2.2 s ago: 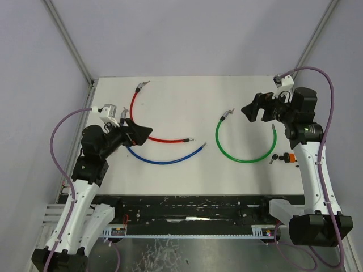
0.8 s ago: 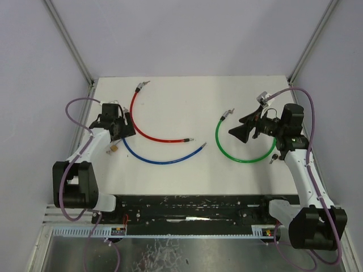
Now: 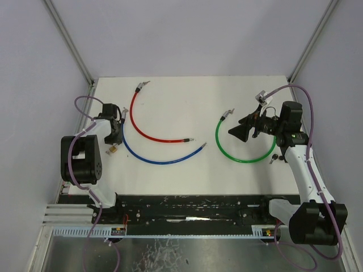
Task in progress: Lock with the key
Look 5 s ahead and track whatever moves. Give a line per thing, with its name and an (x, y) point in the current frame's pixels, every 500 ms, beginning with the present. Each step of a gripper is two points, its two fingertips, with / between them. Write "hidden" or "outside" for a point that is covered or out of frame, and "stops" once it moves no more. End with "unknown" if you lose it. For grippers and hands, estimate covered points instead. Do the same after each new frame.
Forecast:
small brass padlock: (115, 148) (115, 148) (115, 148) (120, 150) (121, 150) (121, 150) (121, 150) (125, 146) (136, 141) (176, 143) (207, 146)
small silver keys: (108, 152) (108, 152) (109, 153) (115, 156) (116, 156) (116, 156) (116, 156) (122, 152) (134, 147) hidden hidden
robot's left gripper: (113, 143)/(117, 143) (108, 142)/(119, 141) (110, 145)/(121, 144) (119, 147)/(124, 146) (117, 148)/(125, 145) (117, 151)/(124, 149) (118, 151)/(124, 149) (118, 150)/(123, 149) (134, 140)/(139, 139) (189, 142)/(192, 145) (206, 149)/(208, 154)
robot's right gripper: (229, 131)/(238, 121) (229, 131)/(238, 122) (229, 132)/(238, 122) (229, 131)/(238, 122) (229, 131)/(238, 122) (229, 131)/(238, 122) (229, 131)/(238, 122) (228, 132)/(237, 123) (227, 134)/(234, 123) (224, 145)/(223, 124) (217, 149)/(214, 135)

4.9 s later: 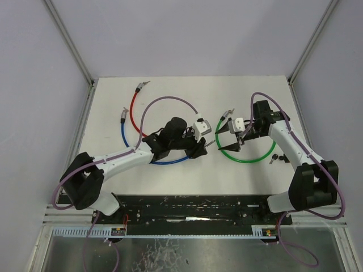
small brass padlock: (207, 146) (208, 148) (207, 148) (208, 148) (208, 148) (207, 150) (207, 151) (206, 152) (206, 152) (203, 153) (200, 153)
small silver keys: hidden hidden hidden hidden (200, 154) hidden hidden hidden hidden hidden (192, 162)
robot's left gripper: (205, 147)/(207, 152) (206, 150)/(208, 155) (205, 149)/(207, 154) (199, 141)/(205, 152) (185, 145)/(193, 167) (199, 144)/(205, 159) (203, 148)/(206, 155) (205, 152)/(205, 154) (203, 153)/(203, 155) (201, 155)/(201, 157) (199, 154)/(199, 156)
robot's right gripper: (218, 149)/(215, 134) (214, 147)/(212, 140) (213, 146)/(213, 146) (214, 146)/(214, 146) (216, 144)/(216, 144) (214, 146)/(214, 146) (214, 147)/(214, 147) (213, 148)/(213, 148) (210, 149)/(210, 149) (208, 151)/(208, 151) (204, 151)/(204, 151)

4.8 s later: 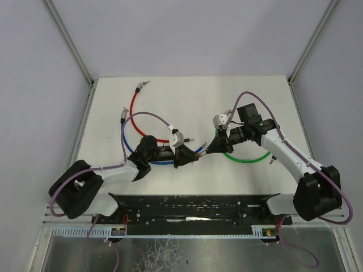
small brass padlock: (201, 154) (198, 152) (203, 152) (206, 151) (206, 151) (206, 152) (206, 152) (206, 152) (206, 152) (207, 151) (210, 145)
small silver keys: (192, 162) hidden (195, 157) (198, 156) (197, 158) (198, 158) (198, 160) hidden hidden hidden hidden
robot's left gripper: (200, 155)/(200, 156) (196, 153)/(197, 155) (189, 139)/(195, 153) (195, 145)/(197, 151) (197, 149)/(198, 153) (199, 151)/(200, 154) (200, 154)/(201, 157) (202, 154)/(203, 156) (201, 156)/(202, 158) (202, 156)/(202, 156) (199, 154)/(199, 154)
robot's right gripper: (205, 152)/(205, 152) (201, 150)/(201, 150) (210, 147)/(210, 147) stops

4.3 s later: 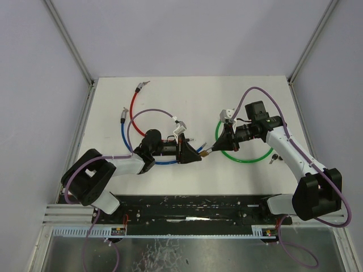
small brass padlock: (206, 152) (209, 147) (212, 141) (215, 136) (215, 134) (215, 133) (216, 131) (207, 113) (192, 110) (191, 105) (193, 106)
small silver keys: hidden hidden hidden (183, 117) (183, 113) (182, 110) stops
robot's left gripper: (202, 155)/(202, 157) (201, 155)/(201, 155) (195, 152)/(195, 152) (181, 115)/(181, 115) (180, 99)/(181, 99) (178, 102)/(180, 101) (165, 112)/(170, 110) (145, 123)/(159, 121) (141, 126)/(156, 123) (141, 125)/(156, 123) (139, 123)/(154, 122)
robot's right gripper: (212, 148)/(212, 148) (212, 148)/(212, 148) (215, 144)/(215, 144) (221, 133)/(221, 133) (222, 131)/(222, 131) (222, 131)/(222, 131) (221, 128)/(221, 128) (212, 110)/(212, 110) (196, 107)/(196, 107) (192, 101)/(196, 102) (196, 101)/(204, 99)

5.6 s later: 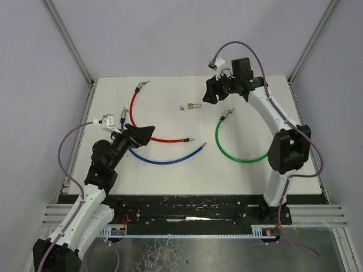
green cable lock: (244, 138) (244, 138) (244, 138) (244, 138) (244, 138) (244, 138) (240, 136) (237, 135) (233, 133) (229, 131) (227, 130)
robot's left gripper: (142, 128)/(155, 126) (153, 135)/(164, 131) (169, 144)/(179, 140) (174, 143)/(184, 144) (172, 143)/(183, 144) (170, 142)/(182, 143) (169, 141)/(182, 142) (169, 141)/(182, 142) (178, 143)/(188, 140) (188, 133)/(196, 126) (201, 122)/(208, 117)
robot's right gripper: (203, 100)/(210, 94) (214, 125)/(219, 114) (226, 137)/(231, 127) (226, 138)/(232, 129) (218, 147)/(223, 140) (220, 152)/(223, 149) (221, 152)/(223, 149) (219, 151)/(220, 150) (217, 140)/(218, 139) (214, 142)/(215, 141) (213, 142)/(214, 141)

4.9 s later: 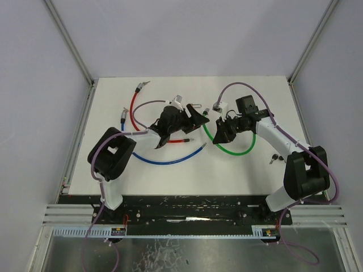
green cable lock: (228, 130) (224, 128) (220, 126) (218, 132) (215, 141) (213, 148) (213, 148) (213, 149) (213, 151) (213, 154) (212, 155)
robot's left gripper: (200, 123)/(207, 118) (207, 118)/(208, 117) (207, 111)/(208, 110) (201, 118)/(202, 118) (201, 132)/(201, 133) (201, 137)/(202, 139) (202, 138)/(203, 140) (201, 135)/(203, 142) (199, 130)/(204, 141) (199, 133)/(201, 139) (200, 136)/(201, 137)
robot's right gripper: (213, 142)/(214, 141) (213, 143)/(213, 142) (213, 141)/(214, 139) (221, 138)/(224, 131) (224, 134)/(223, 115) (225, 143)/(223, 121) (213, 140)/(211, 127) (213, 135)/(212, 130) (211, 136)/(211, 131) (211, 136)/(210, 132) (209, 142)/(208, 124)

